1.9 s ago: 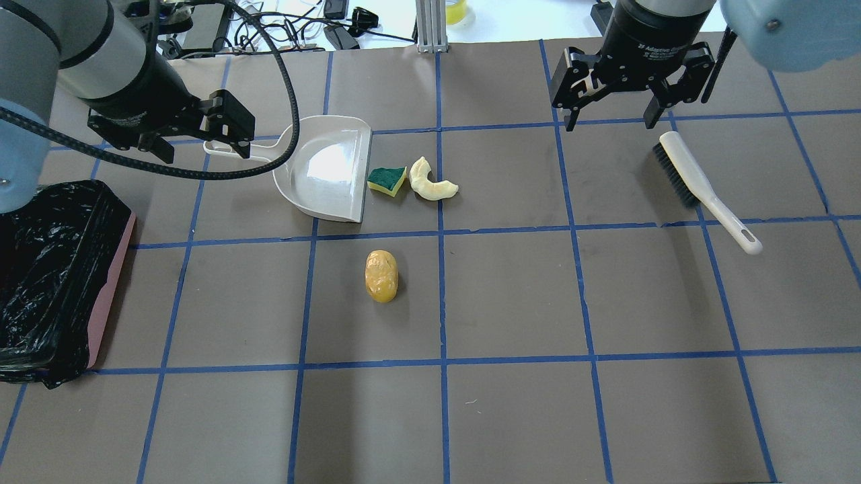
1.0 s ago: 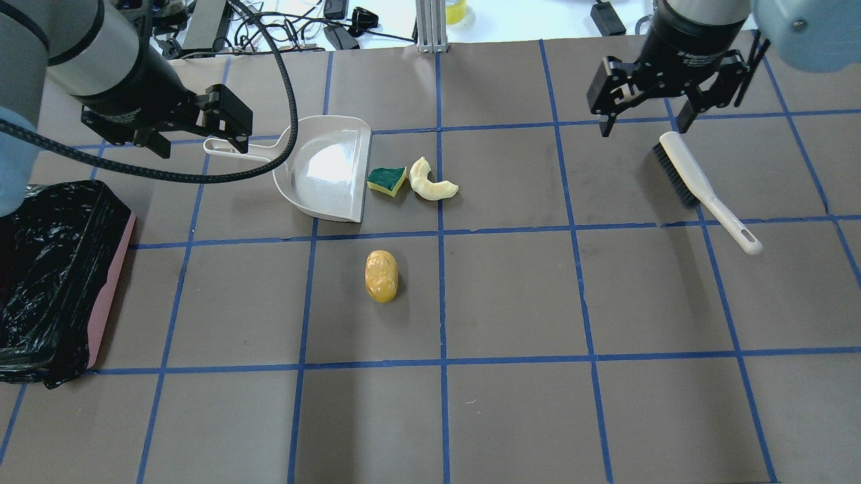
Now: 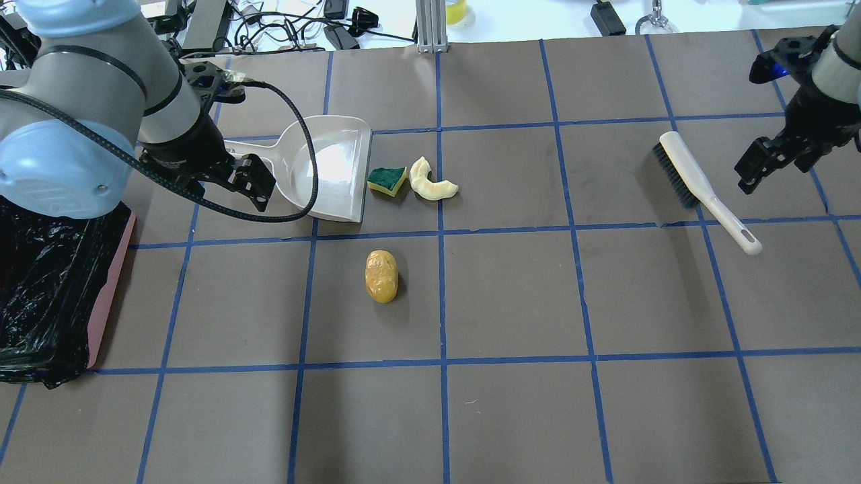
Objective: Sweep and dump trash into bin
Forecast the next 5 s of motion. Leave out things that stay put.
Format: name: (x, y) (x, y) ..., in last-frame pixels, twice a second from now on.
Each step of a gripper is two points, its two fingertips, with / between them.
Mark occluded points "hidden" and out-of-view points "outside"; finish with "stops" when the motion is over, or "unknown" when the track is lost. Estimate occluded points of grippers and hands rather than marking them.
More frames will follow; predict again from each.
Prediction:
white brush with black bristles: (701, 186) (701, 186) (701, 186) (701, 186) (701, 186) (701, 186) (705, 179) (694, 155) (629, 149) (570, 158) (529, 180)
robot's left gripper: (205, 198)/(264, 205) (217, 173)/(264, 191) (220, 143)/(241, 180) (238, 142)/(243, 183) (244, 137)/(245, 178) (244, 137)/(242, 177) (243, 142)/(241, 180) (248, 146)/(247, 177) (249, 155)/(248, 169) stops
robot's right gripper: (745, 187)/(798, 167) (727, 221)/(776, 201) (722, 235)/(767, 218) (715, 232)/(756, 218) (713, 232)/(748, 220) (721, 231)/(741, 224) (729, 222)/(743, 218) (719, 201)/(733, 198) (638, 189)/(654, 189) (548, 199)/(564, 201) (497, 229)/(512, 231)

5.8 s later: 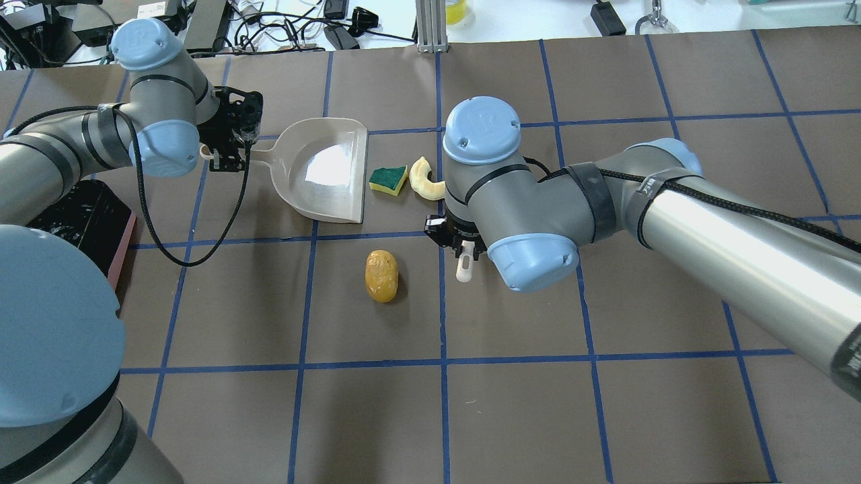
white brush with black bristles: (465, 215) (455, 216) (431, 210) (400, 202) (385, 200) (361, 198) (347, 203) (334, 202) (351, 192) (373, 180) (395, 168)
green and yellow sponge: (387, 180) (387, 180) (381, 173) (366, 159) hidden hidden hidden hidden hidden hidden (336, 147)
pale curved food piece: (430, 182) (429, 181) hidden hidden hidden hidden (369, 151) (364, 151) stops
robot's right gripper: (459, 252)/(473, 254) (443, 249)/(457, 252) (418, 249)/(432, 251) (381, 238)/(394, 242) (359, 237)/(373, 241) (331, 231)/(344, 235) (313, 239)/(327, 244) (296, 239)/(310, 245) (346, 225)/(361, 227) (405, 204)/(420, 203) (400, 206)/(414, 206)

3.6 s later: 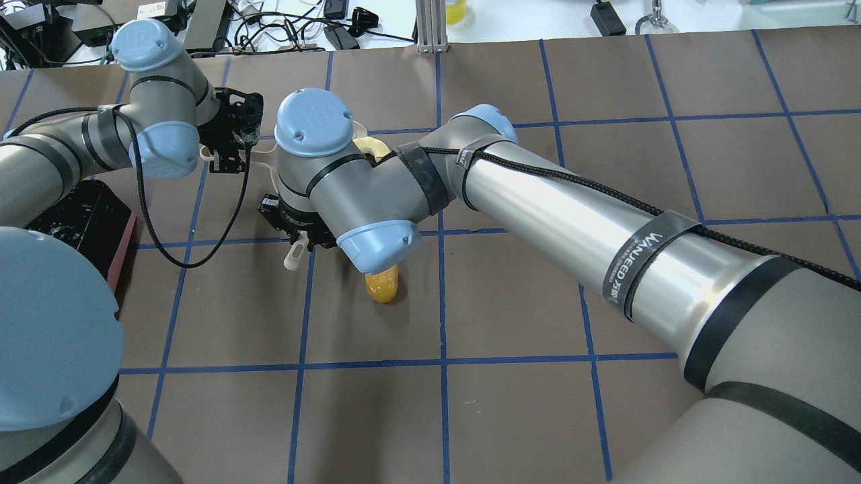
white dustpan: (307, 168) (307, 168) (307, 168) (307, 168) (307, 168) (307, 168) (303, 167) (290, 195) (288, 262) (290, 284) (291, 286)
white brush with black bristles: (332, 202) (354, 190) (377, 178) (399, 166) (379, 172) (355, 180) (384, 177) (431, 231) (436, 307) (408, 319) (380, 322)
green and yellow sponge: hidden hidden hidden (336, 147) (327, 149) (314, 154) (307, 152) (295, 175) (295, 238) (297, 259) (296, 261)
pale curved food piece: (363, 151) (361, 151) (360, 151) (358, 152) (349, 155) (334, 167) (326, 171) (314, 197) (315, 262) (317, 283) (312, 287)
robot's left gripper: (248, 157)/(246, 171) (248, 158)/(246, 172) (249, 158)/(247, 172) (249, 158)/(247, 172) (249, 158)/(247, 172) (249, 158)/(247, 172) (247, 155)/(245, 170) (229, 176)/(225, 191) (223, 238)/(219, 255) (227, 267)/(223, 284) (227, 269)/(224, 286)
robot's right gripper: (298, 239)/(312, 245) (360, 218)/(375, 219) (407, 205)/(421, 204) (398, 206)/(411, 206) (369, 209)/(383, 210) (335, 219)/(349, 223) (366, 213)/(381, 215) (428, 274)/(445, 275) (433, 342)/(450, 343) (402, 358)/(418, 358) (380, 362)/(396, 363)

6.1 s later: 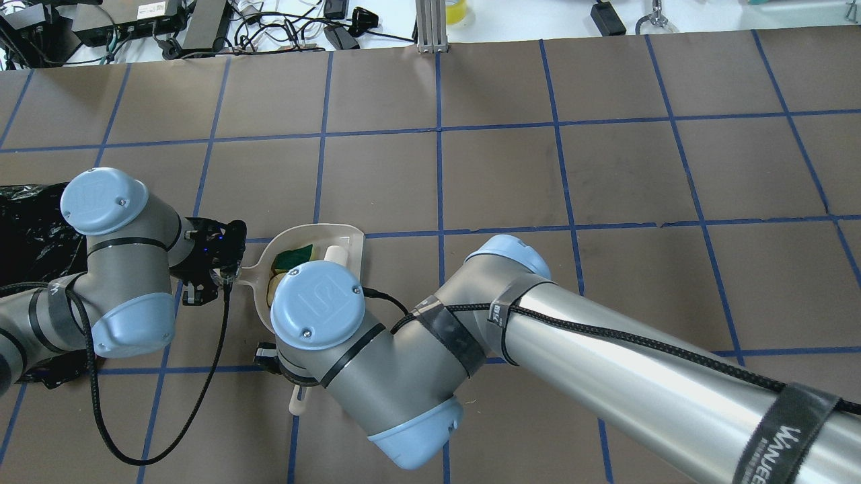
white dustpan: (291, 284) (291, 284) (292, 283) (295, 279) (301, 264) (258, 226) (120, 192) (21, 245) (1, 253) hidden hidden
white brush with black bristles: (320, 327) (345, 307) (429, 259) (504, 216) (534, 201) (609, 173) (677, 165) (696, 175) (698, 179) (695, 192) (694, 194)
green and yellow sponge: (293, 261) (293, 261) (295, 259) (299, 254) (304, 241) (256, 208) (119, 179) hidden hidden hidden hidden
pale curved food piece: (297, 292) (296, 291) (297, 289) (300, 285) (307, 271) (267, 237) (128, 209) (19, 256) hidden hidden hidden
yellow potato: (287, 286) hidden hidden (336, 267) (341, 249) (290, 203) (141, 153) (23, 208) hidden (0, 253) (34, 241)
robot's left gripper: (230, 271)/(228, 288) (231, 271)/(228, 288) (231, 270)/(229, 287) (231, 268)/(229, 285) (241, 251)/(241, 269) (188, 218)/(191, 235) (39, 224)/(40, 243) outside outside outside outside
robot's right gripper: (299, 373)/(316, 376) (325, 360)/(341, 362) (433, 284)/(449, 285) (491, 265)/(507, 267) (561, 235)/(576, 234) (656, 205)/(671, 203) (695, 206)/(710, 205) (710, 216)/(725, 215) (710, 218)/(725, 217) (698, 221)/(731, 220) (697, 212)/(743, 210)

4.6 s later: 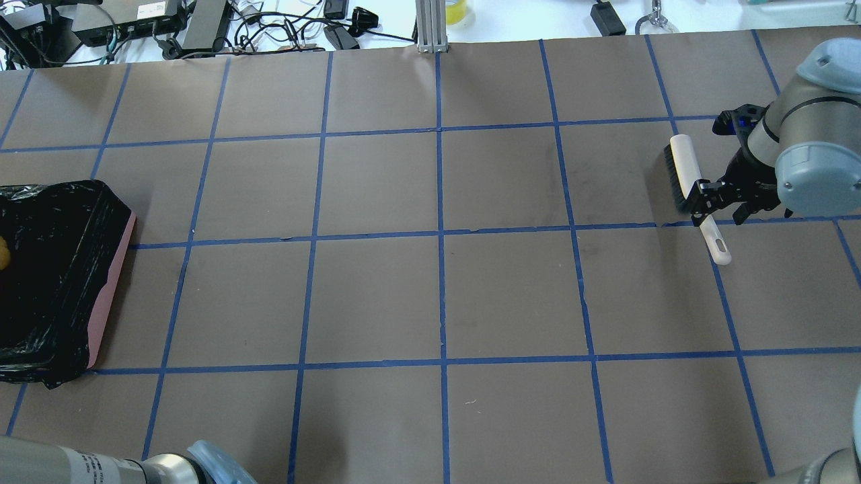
white dustpan: hidden hidden hidden hidden hidden (4, 94) (35, 93) (75, 92) (116, 90) (179, 116) (226, 146)
yellow potato: (0, 253) (38, 240) (76, 227) (83, 225) stops
robot's left gripper: outside outside outside outside outside outside outside outside (54, 81)/(55, 101) (118, 124)/(119, 140) (163, 145)/(161, 160)
robot's right gripper: (697, 221)/(732, 220) (697, 209)/(746, 207) (686, 174)/(744, 171) (600, 134)/(669, 134) (569, 132)/(643, 133) (583, 121)/(658, 122) (591, 112)/(670, 114) stops

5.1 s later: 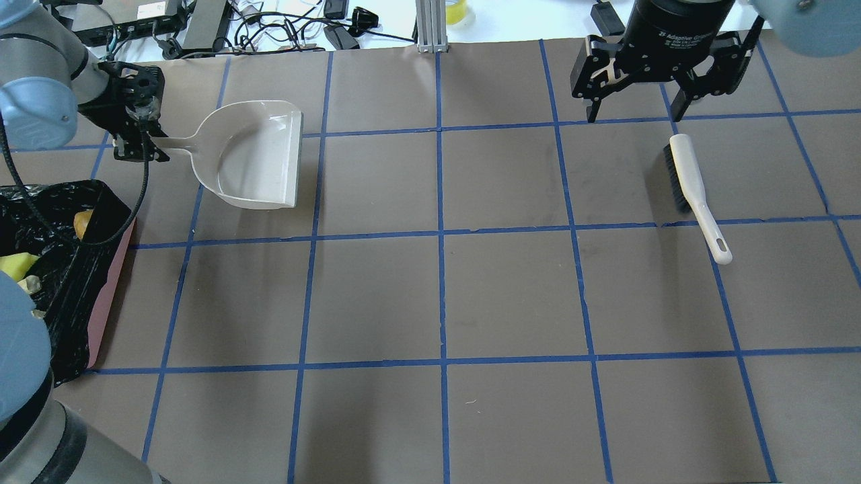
white dustpan: (235, 152) (269, 160) (280, 161) (290, 163) (294, 165) stops
robot's left gripper: (171, 147)/(169, 162) (210, 152)/(208, 166) (230, 156)/(228, 170) (233, 155)/(231, 168) (237, 159)/(235, 172) (248, 144)/(244, 169) (239, 130)/(239, 161) (196, 137)/(218, 181) (155, 164)/(216, 181) (139, 157)/(209, 153) (144, 146)/(213, 132)

